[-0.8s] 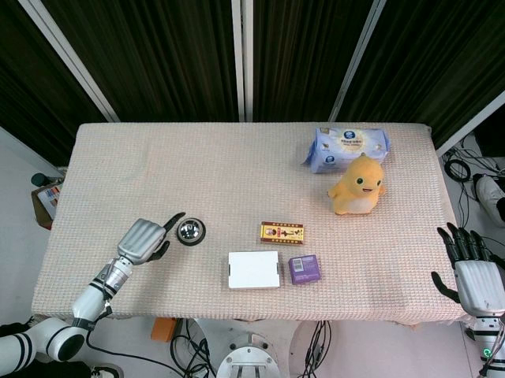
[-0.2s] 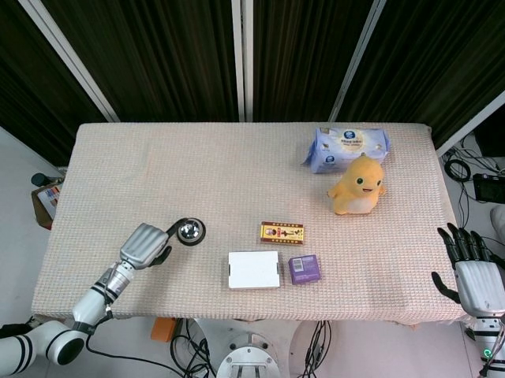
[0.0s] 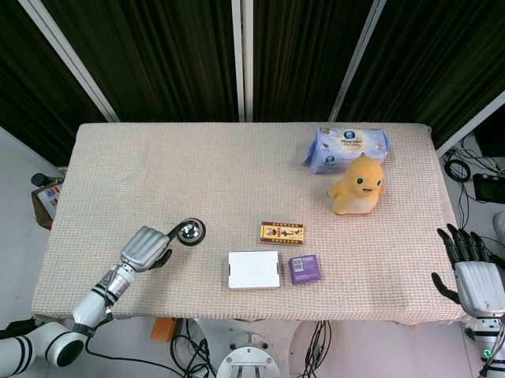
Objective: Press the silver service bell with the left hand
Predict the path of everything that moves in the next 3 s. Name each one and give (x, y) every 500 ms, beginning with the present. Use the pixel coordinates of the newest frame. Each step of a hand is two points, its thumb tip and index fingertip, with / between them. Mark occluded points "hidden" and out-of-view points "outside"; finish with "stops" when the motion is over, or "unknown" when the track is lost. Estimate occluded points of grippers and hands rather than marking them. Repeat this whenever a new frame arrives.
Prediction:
left robot hand: (171, 250)/(190, 224) (170, 253)/(188, 226) (170, 254)/(188, 227) (171, 253)/(188, 227) (172, 252)/(189, 225) (165, 254)/(180, 218) (155, 258)/(166, 210)

